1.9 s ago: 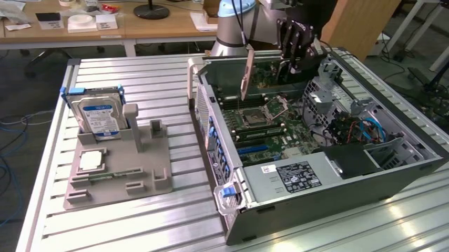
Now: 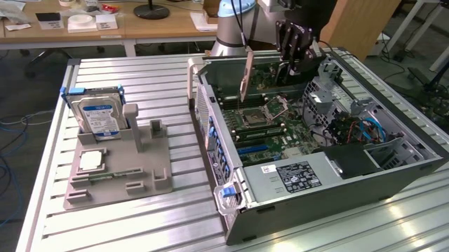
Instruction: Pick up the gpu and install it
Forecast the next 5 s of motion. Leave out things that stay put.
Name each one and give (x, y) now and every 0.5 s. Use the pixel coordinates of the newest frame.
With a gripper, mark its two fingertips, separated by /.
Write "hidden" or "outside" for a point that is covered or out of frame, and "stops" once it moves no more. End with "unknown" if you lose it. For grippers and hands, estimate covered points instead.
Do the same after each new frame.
green graphics card: (281, 76) (280, 77) (280, 79) (279, 80) (279, 81) (279, 82) stops
gripper: (283, 76)/(287, 82) (283, 77)/(287, 83) (283, 79)/(287, 84) (283, 80)/(287, 85) (282, 82)/(286, 87) (282, 82)/(286, 88) (281, 84)/(285, 89) stops

